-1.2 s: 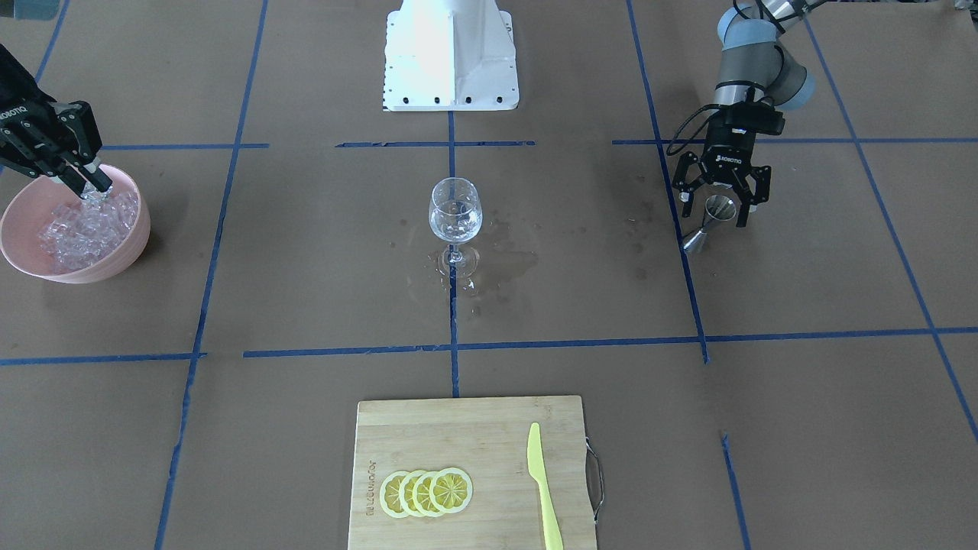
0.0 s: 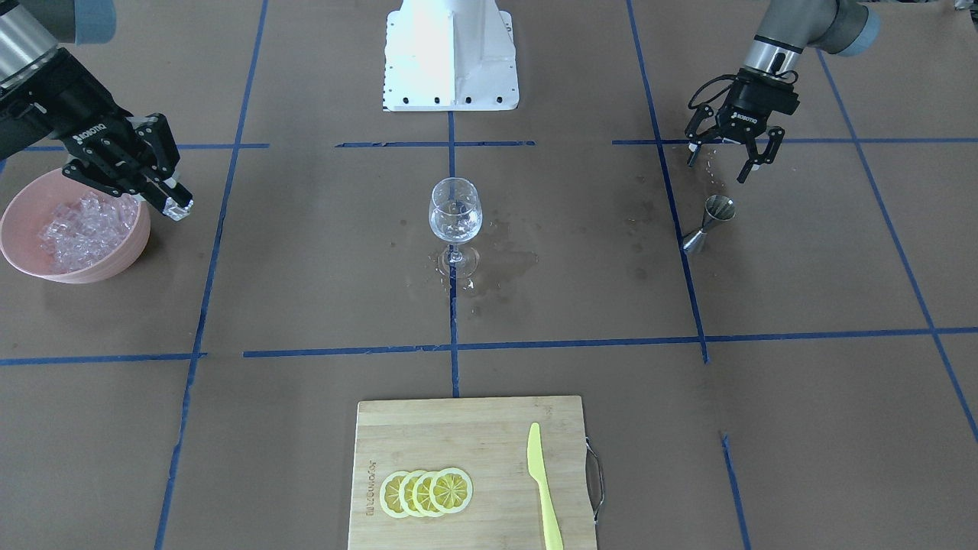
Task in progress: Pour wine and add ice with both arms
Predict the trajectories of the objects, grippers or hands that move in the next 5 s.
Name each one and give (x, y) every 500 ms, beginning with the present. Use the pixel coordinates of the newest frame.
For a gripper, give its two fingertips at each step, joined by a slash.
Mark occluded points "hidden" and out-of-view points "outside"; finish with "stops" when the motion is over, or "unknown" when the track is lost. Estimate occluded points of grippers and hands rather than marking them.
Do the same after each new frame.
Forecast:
clear ice cube: (177, 208) (268, 197) (360, 185) (451, 174) (457, 180) (455, 186) (454, 195) (454, 206) (454, 217) stops
robot's left gripper: (737, 183)/(690, 167) (748, 157)/(703, 140) (750, 141)/(704, 126) (750, 126)/(704, 110) (750, 115)/(703, 99) (751, 113)/(704, 97) (751, 99)/(703, 83) (744, 87)/(694, 71) (788, 116)/(729, 100) (862, 159)/(788, 146) outside/(927, 186)
robot's right gripper: (189, 205)/(175, 211) (320, 194)/(306, 202) (429, 168)/(415, 176) (474, 169)/(459, 177) (471, 175)/(456, 181) (467, 178)/(452, 184) (476, 171)/(439, 186) (474, 145)/(415, 168) (434, 143)/(373, 162) (369, 174)/(306, 191) (226, 235)/(155, 253)

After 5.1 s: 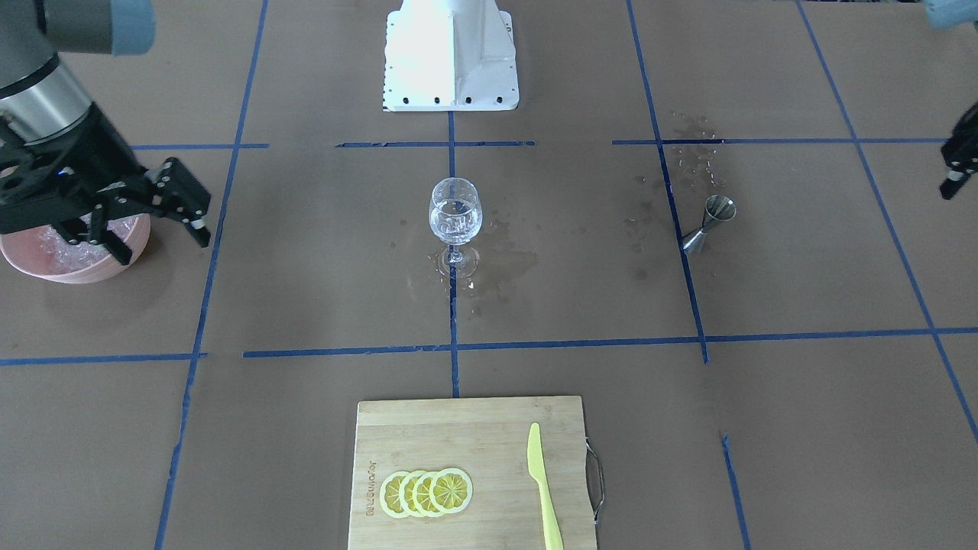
robot's left gripper: outside/(949, 194) outside outside outside outside outside stops
robot's right gripper: (204, 244)/(132, 261) (2, 291)/outside outside outside outside outside outside outside outside stops

